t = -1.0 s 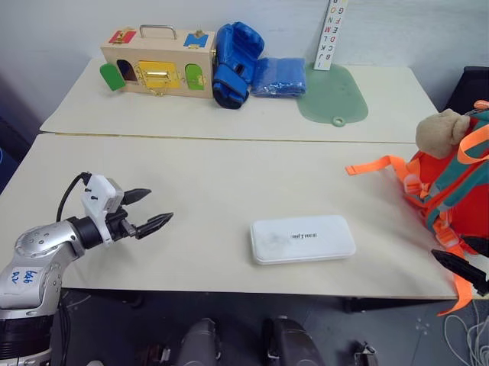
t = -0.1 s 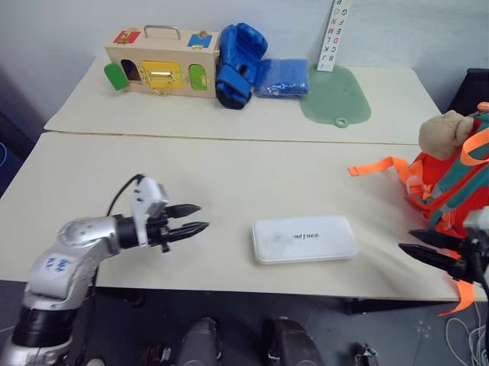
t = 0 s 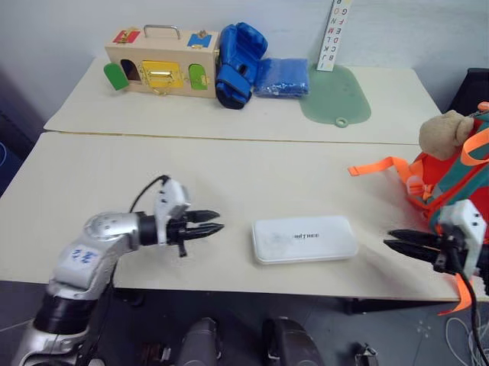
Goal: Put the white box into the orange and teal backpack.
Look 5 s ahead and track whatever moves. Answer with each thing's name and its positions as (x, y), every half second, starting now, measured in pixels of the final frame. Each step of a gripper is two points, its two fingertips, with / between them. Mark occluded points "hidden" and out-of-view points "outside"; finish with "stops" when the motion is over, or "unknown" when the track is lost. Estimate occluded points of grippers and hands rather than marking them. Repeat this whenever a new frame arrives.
white flat box: (303, 239) (303, 239) (296, 235) (296, 235) (297, 230) (298, 228) (279, 199) (247, 165) (232, 151) (205, 111) (224, 108)
orange and teal backpack: (465, 181) (465, 181) (465, 181) (465, 181) (465, 181) (465, 181) (465, 181) (465, 181) (460, 173) (416, 171) (388, 170)
beige plush zipper charm: (442, 133) (442, 133) (442, 133) (442, 133) (442, 133) (442, 133) (442, 133) (440, 133) (434, 127) (348, 142) (308, 160)
left gripper: (225, 226)/(220, 215) (252, 240)/(251, 237) (238, 232)/(235, 224) (241, 224)/(235, 226) (283, 226)/(274, 230) (280, 223)/(274, 226) (259, 199)/(254, 202) (230, 170)/(225, 174) (215, 157)/(211, 162) (191, 121)/(187, 128) (205, 122)/(201, 125)
right gripper: (383, 242)/(387, 233) (354, 242)/(355, 239) (348, 245)/(348, 242) (348, 244)/(348, 242) (346, 242)/(347, 239) (346, 243)/(347, 240) (364, 230)/(375, 227) (410, 203)/(446, 203) (406, 170)/(434, 171) (348, 193)/(368, 188) (333, 211)/(350, 204)

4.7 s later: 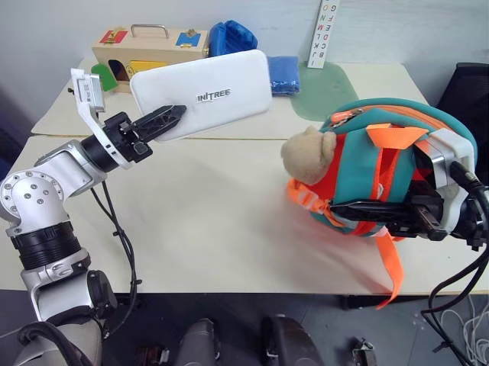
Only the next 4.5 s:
white flat box: (202, 95) (238, 117) (275, 138) hidden hidden hidden hidden hidden hidden hidden
orange and teal backpack: (391, 168) (386, 172) (380, 177) (372, 175) (368, 174) (363, 172) (362, 171) (362, 173) (361, 173) (358, 165)
beige plush zipper charm: (308, 156) (308, 164) (309, 171) (303, 164) (294, 153) (286, 143) (286, 140) (278, 145) (261, 160) (259, 197)
left gripper: (186, 108)/(183, 115) (217, 131)/(214, 132) (248, 155)/(245, 149) (270, 164)/(265, 150) (276, 162)/(268, 136) (282, 160)/(270, 122) (286, 146)/(271, 112) (277, 151)/(269, 131) (256, 161)/(252, 151) (254, 197)/(251, 186)
right gripper: (330, 208)/(348, 202) (336, 213)/(352, 206) (341, 217)/(357, 210) (333, 218)/(348, 211) (324, 216)/(340, 209) (316, 215)/(332, 208) (314, 213)/(330, 207) (316, 212)/(331, 207) (321, 208)/(336, 204) (325, 196)/(340, 194)

